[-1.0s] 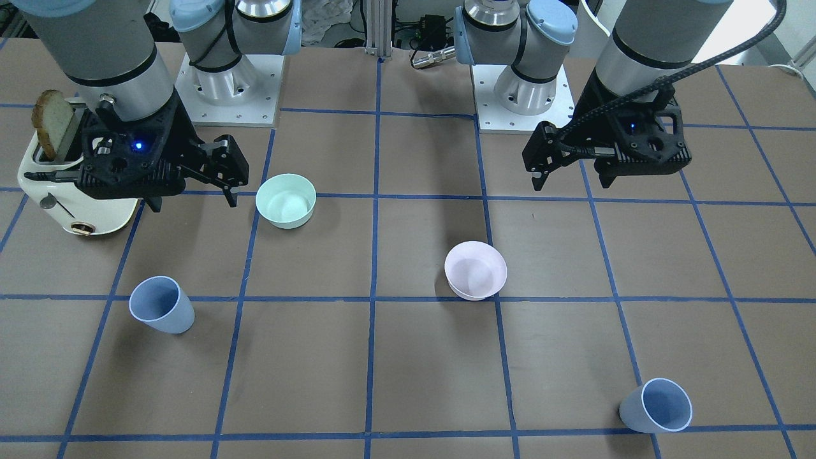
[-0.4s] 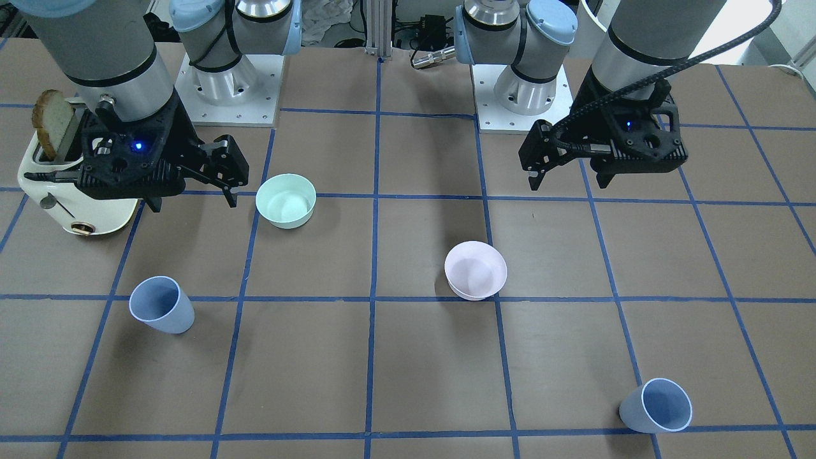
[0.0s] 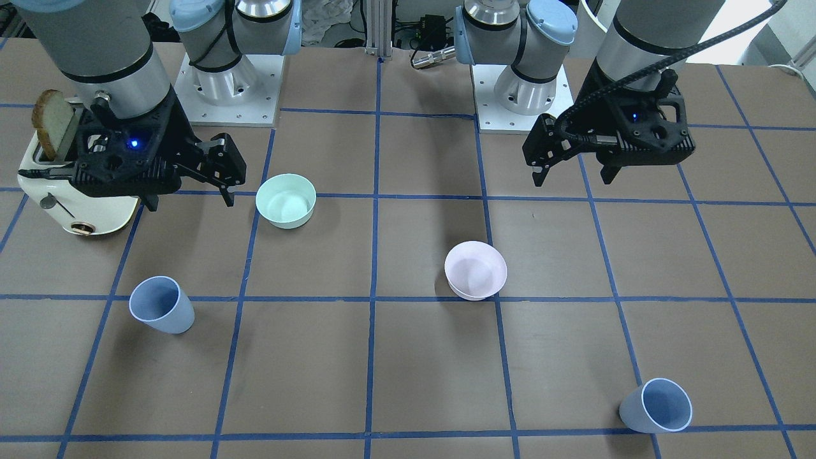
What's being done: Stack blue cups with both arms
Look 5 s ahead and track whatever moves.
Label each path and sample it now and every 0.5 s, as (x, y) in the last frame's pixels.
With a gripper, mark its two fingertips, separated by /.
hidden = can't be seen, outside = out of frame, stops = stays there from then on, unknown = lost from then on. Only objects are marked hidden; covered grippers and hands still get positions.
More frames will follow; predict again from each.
blue cup: (655, 405) (655, 405) (655, 405) (655, 405) (657, 407) (658, 409) (614, 386) (520, 335) (426, 284) hidden hidden
robot's left gripper: (600, 182)/(538, 184) (614, 249)/(550, 248) (657, 364)/(596, 356) (662, 401)/(604, 388) (656, 407)/(607, 395) (639, 403)/(635, 402) (625, 408)/(622, 407) (502, 366)/(499, 366) (391, 287)/(388, 287) (359, 243)/(356, 243) (362, 248)/(360, 248)
robot's right gripper: (229, 203)/(160, 207) (183, 213)/(112, 213) (119, 273)/(55, 271) (134, 301)/(79, 300) (152, 292)/(100, 292) (158, 295)/(114, 295) (152, 297)/(134, 297) (146, 302)/(143, 302) (130, 303)/(127, 304) stops

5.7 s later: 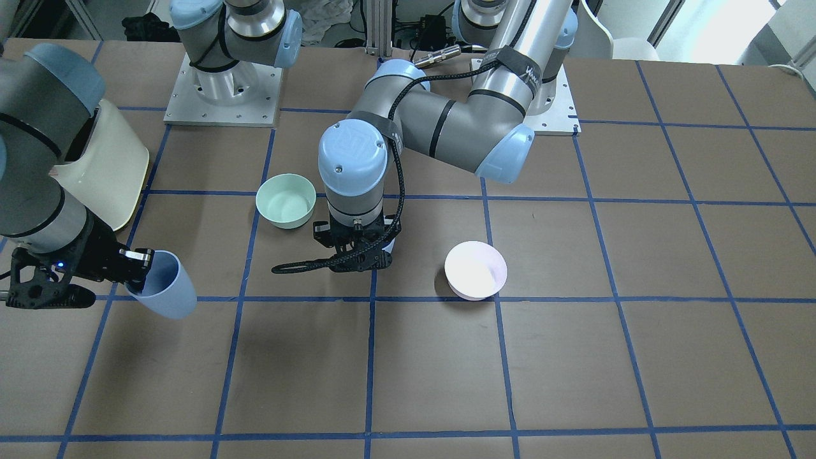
blue cup: (163, 284) (208, 260) (263, 239) (339, 221) (382, 213) (377, 218) (373, 224) stops
robot's left gripper: (370, 246)/(348, 248) (403, 223)/(351, 228) (507, 213)/(450, 212) (553, 180)/(492, 175) (553, 193)/(493, 188) (554, 191)/(493, 186) (555, 191)/(494, 185) (576, 190)/(514, 189) (573, 177)/(512, 175) stops
robot's right gripper: (142, 285)/(139, 285) (158, 261)/(155, 261) (253, 232)/(250, 232) (351, 201)/(348, 201) (358, 205)/(356, 204) (353, 208)/(351, 208) (352, 209)/(348, 209) (359, 222)/(328, 218) (289, 239)/(237, 237) (227, 218)/(161, 216) (221, 204)/(153, 202)

